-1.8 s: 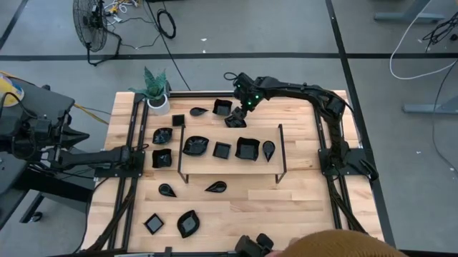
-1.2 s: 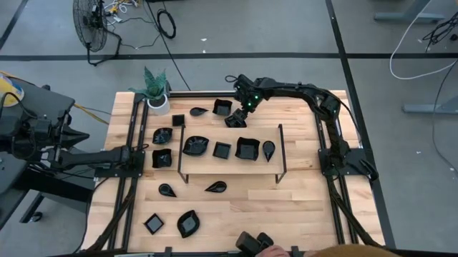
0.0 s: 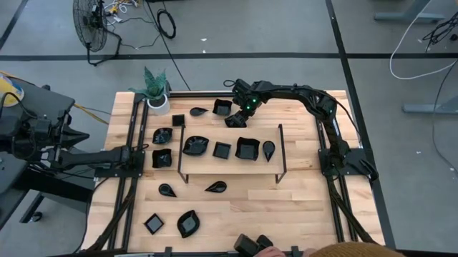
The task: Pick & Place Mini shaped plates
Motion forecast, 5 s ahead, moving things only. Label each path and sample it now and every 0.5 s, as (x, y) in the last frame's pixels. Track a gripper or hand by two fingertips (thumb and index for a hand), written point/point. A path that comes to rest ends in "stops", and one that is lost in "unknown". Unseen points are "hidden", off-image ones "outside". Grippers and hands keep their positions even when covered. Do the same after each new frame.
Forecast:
black leaf-shaped dish: (235, 123) (236, 123) (235, 120) (234, 112) (225, 100) (214, 108) (205, 119) (199, 132) (196, 141) stops
robot's right gripper: (238, 120)/(240, 118) (239, 119)/(239, 119) (239, 116)/(239, 116) (239, 106)/(239, 106) (232, 93)/(232, 92) (217, 99)/(217, 99) (208, 107)/(208, 107) (198, 123)/(198, 123) (197, 133)/(197, 133) stops

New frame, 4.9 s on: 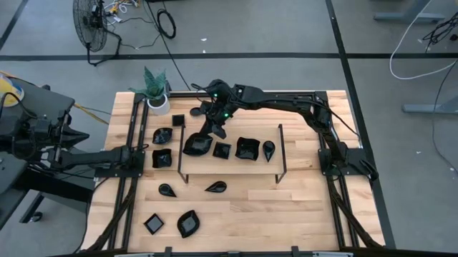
robot's right gripper: (200, 135)/(199, 134) (200, 135)/(199, 132) (200, 125)/(200, 121) (211, 114)/(211, 111) (248, 125)/(248, 123) (270, 137)/(270, 136) (281, 145)/(281, 145) (295, 141)/(295, 141) (308, 140)/(308, 140) (314, 141)/(314, 141) (319, 138)/(319, 138)

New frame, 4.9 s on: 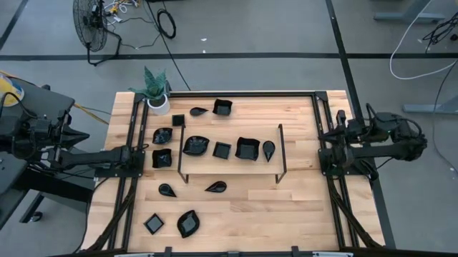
robot's left gripper: (89, 136)/(88, 137) (89, 136)/(88, 137) (89, 136)/(88, 137) (89, 136)/(88, 137) (89, 136)/(88, 137) (89, 136)/(88, 137) (81, 127)/(81, 128) (63, 118)/(62, 119) (80, 110)/(80, 110) (126, 110)/(126, 110) (155, 98)/(155, 98)

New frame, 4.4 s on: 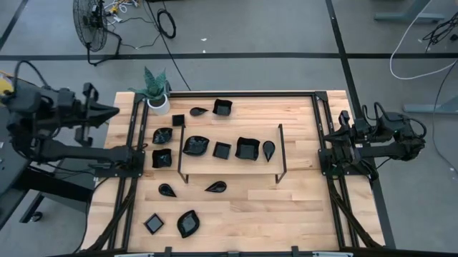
robot's left gripper: (120, 110)/(120, 111) (148, 97)/(148, 98) (167, 95)/(168, 95) (176, 83)/(176, 84) (179, 69)/(179, 69) (188, 68)/(188, 68) (197, 69)/(198, 70) (201, 65)/(206, 69) (213, 56)/(219, 61) (217, 74)/(223, 78) (217, 86)/(223, 89)

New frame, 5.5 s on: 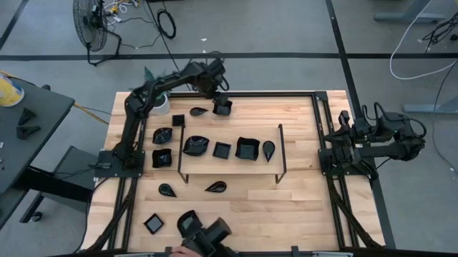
black wavy square dish: (223, 107) (223, 107) (223, 107) (223, 107) (222, 108) (220, 109) (223, 107) (228, 90) (233, 95) (239, 109) (237, 113)
hand on the left: (198, 256)/(179, 248) (207, 254)/(185, 243) (210, 253)/(187, 241) (210, 253)/(186, 240) (210, 253)/(186, 240) (210, 253)/(186, 240) (208, 253)/(186, 240) (192, 256)/(175, 248) outside outside outside
robot's left gripper: (214, 98)/(220, 102) (214, 102)/(221, 106) (214, 104)/(221, 107) (216, 104)/(219, 106) (217, 105)/(218, 106) (217, 105)/(218, 105) (220, 100)/(220, 100) (226, 83)/(226, 83) (232, 88)/(232, 88) (242, 104)/(242, 104) (238, 104)/(238, 104)

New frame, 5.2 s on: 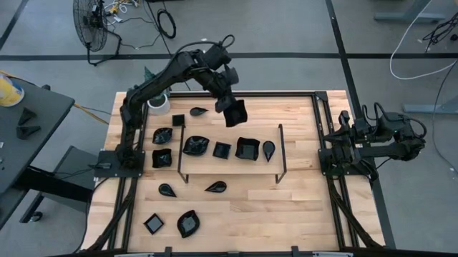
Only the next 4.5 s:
black wavy square dish: (235, 114) (241, 130) (247, 139) (247, 145) (246, 146) stops
robot's left gripper: (238, 106)/(238, 106) (245, 121)/(245, 121) (252, 131)/(252, 131) (253, 136)/(253, 136) (250, 138)/(250, 138) (250, 138)/(250, 138) (251, 137)/(250, 141) (242, 118)/(243, 123) (237, 112)/(238, 117) (247, 107)/(247, 112)

